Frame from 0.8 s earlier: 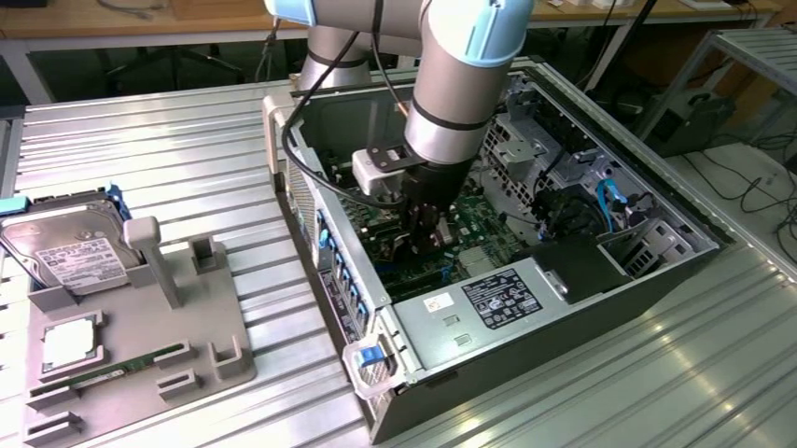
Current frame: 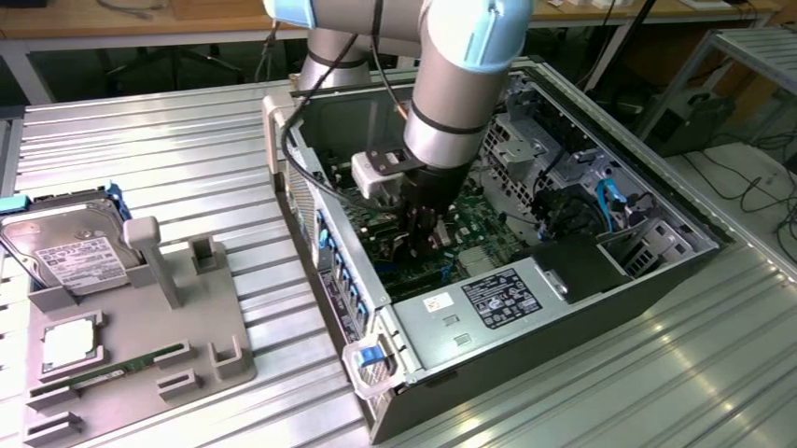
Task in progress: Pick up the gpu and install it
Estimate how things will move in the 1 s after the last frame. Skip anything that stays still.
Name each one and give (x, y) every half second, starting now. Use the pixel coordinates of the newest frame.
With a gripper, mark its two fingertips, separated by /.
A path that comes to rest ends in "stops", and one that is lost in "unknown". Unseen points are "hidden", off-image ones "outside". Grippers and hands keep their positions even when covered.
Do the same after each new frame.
small dark GPU card: (411, 259) (414, 250) (416, 239)
gripper: (404, 247)/(410, 257) (407, 236)/(415, 250) (410, 224)/(419, 239)

